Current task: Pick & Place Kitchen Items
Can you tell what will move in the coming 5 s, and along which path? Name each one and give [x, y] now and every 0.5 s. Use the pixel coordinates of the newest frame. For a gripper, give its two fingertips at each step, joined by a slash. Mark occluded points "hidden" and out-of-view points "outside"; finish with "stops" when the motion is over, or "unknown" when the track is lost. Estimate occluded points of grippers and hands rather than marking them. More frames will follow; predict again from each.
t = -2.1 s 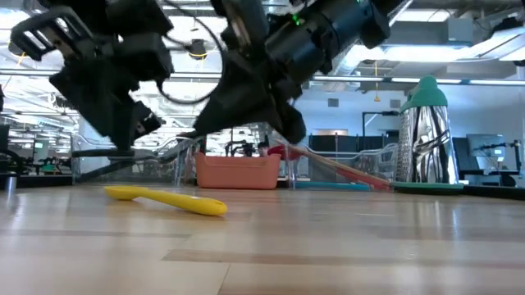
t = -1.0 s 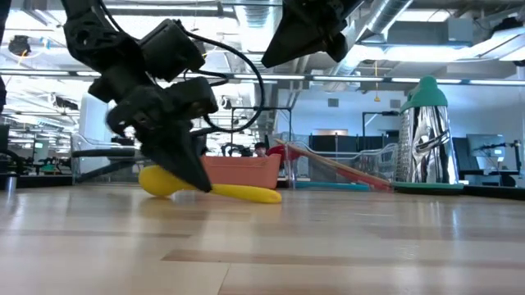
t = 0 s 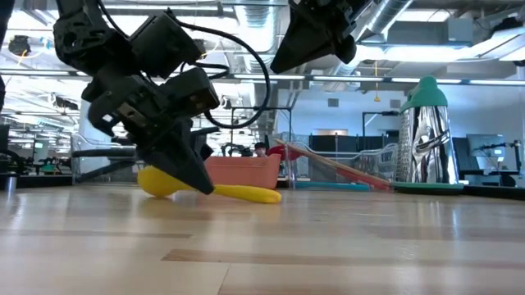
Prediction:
yellow plastic spoon: [209, 187] [198, 188] [208, 192] [216, 193] stops
robot's left gripper: [210, 190]/[210, 190] [236, 196]/[236, 196] [278, 203]/[278, 203] [280, 200]/[280, 200] [258, 196]/[258, 196] [183, 172]/[183, 172] [162, 184]/[162, 184] [167, 194]/[167, 194] [180, 191]/[180, 192] [185, 187]/[185, 187] [184, 187]/[184, 188]
robot's right gripper: [274, 70]/[274, 70] [274, 70]/[274, 70] [274, 70]/[274, 70] [274, 70]/[274, 70] [279, 76]/[279, 76] [286, 128]/[286, 128] [283, 142]/[283, 142] [282, 142]/[282, 142] [282, 142]/[282, 142] [265, 181]/[265, 181] [257, 187]/[257, 187]

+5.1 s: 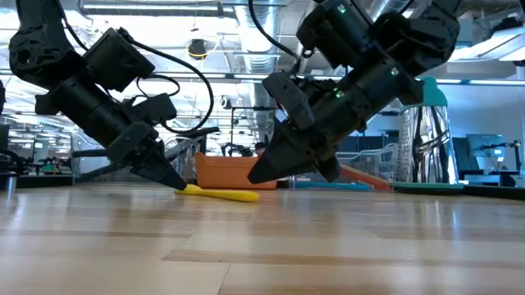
yellow plastic spoon: [217, 193] [217, 193] [217, 193] [220, 193] [223, 192] [223, 192] [223, 192] [223, 190] [232, 187] [255, 187] [267, 189]
robot's left gripper: [185, 187]/[185, 187] [185, 187]/[185, 187] [206, 177]/[206, 177] [258, 199]/[258, 199] [274, 196]/[274, 196] [248, 159]/[248, 159] [182, 180]/[182, 180] [182, 173]/[182, 173] [182, 172]/[182, 172] [188, 138]/[188, 138] [190, 134]/[190, 134]
robot's right gripper: [250, 178]/[250, 178] [249, 179]/[249, 179] [240, 142]/[240, 142] [265, 65]/[265, 65] [269, 73]/[269, 73] [285, 119]/[285, 119] [268, 171]/[268, 171] [276, 190]/[276, 190] stops

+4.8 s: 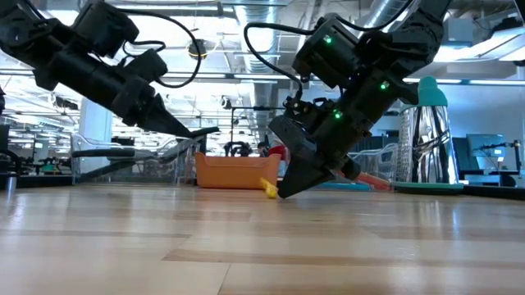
yellow plastic spoon: [268, 188] [266, 190] [265, 190] [265, 190] [265, 190] [266, 190] [271, 190] [277, 188] [271, 177] [252, 186] [238, 193]
robot's right gripper: [280, 194]/[280, 194] [261, 170]/[261, 170] [266, 152]/[266, 152] [258, 148]/[258, 148] [256, 155]/[271, 159] [252, 192]/[271, 194] [271, 196]/[274, 196] [275, 189]/[277, 189] [279, 129]/[280, 129] [291, 122]/[291, 122] [260, 155]/[260, 155]

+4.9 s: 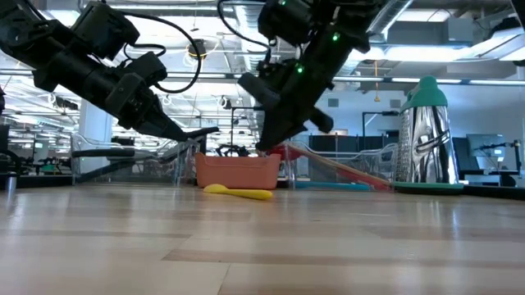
yellow plastic spoon: [238, 193] [238, 193] [238, 193] [239, 192] [246, 191] [247, 191] stops
robot's left gripper: [187, 139]/[187, 139] [187, 139]/[187, 138] [187, 139]/[187, 138] [187, 138]/[187, 138] [187, 138]/[187, 138] [187, 139]/[187, 139] [181, 170]/[181, 170] [201, 177]/[201, 177] stops
robot's right gripper: [261, 148]/[261, 149] [256, 171]/[264, 174] [248, 172]/[263, 176] [254, 203]/[264, 204] [273, 204]/[277, 204] [272, 201]/[277, 201] [268, 193]/[272, 192] [268, 189]/[268, 189] [259, 185]/[259, 185] [258, 184]/[258, 184] [253, 180]/[253, 180]

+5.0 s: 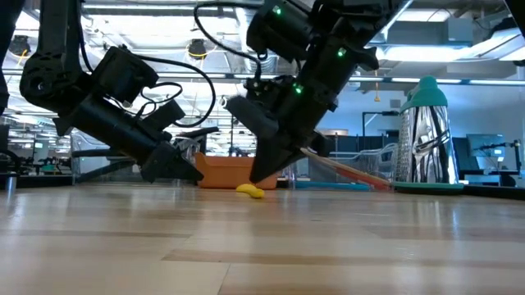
robot's right gripper: [253, 180]/[253, 180] [248, 181]/[248, 181] [259, 201]/[259, 201] [281, 199]/[281, 199] [286, 195]/[286, 195] [291, 168]/[291, 168] [291, 164]/[291, 164] [294, 167]/[294, 167] [292, 163]/[292, 163] [292, 164]/[292, 164] [299, 174]/[299, 174]

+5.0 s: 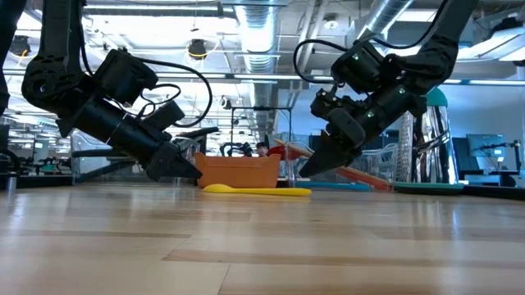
yellow plastic spoon: [257, 190] [257, 190] [257, 190] [257, 190] [257, 190] [257, 190] [257, 190] [263, 187] [264, 186] [265, 186] [273, 188]
robot's left gripper: [201, 176]/[201, 176] [201, 175]/[201, 175] [201, 175]/[201, 175] [201, 175]/[201, 175] [220, 142]/[220, 142] [214, 139]/[214, 139] [212, 142]/[212, 142] [212, 144]/[212, 144] [206, 152]/[210, 148] [198, 183]/[214, 164] [221, 180]/[235, 161]
robot's right gripper: [299, 174]/[299, 174] [302, 179]/[302, 179] [295, 171]/[295, 171] [296, 169]/[296, 169] [287, 182]/[287, 182] [289, 178]/[289, 178] [298, 185]/[298, 185] stops

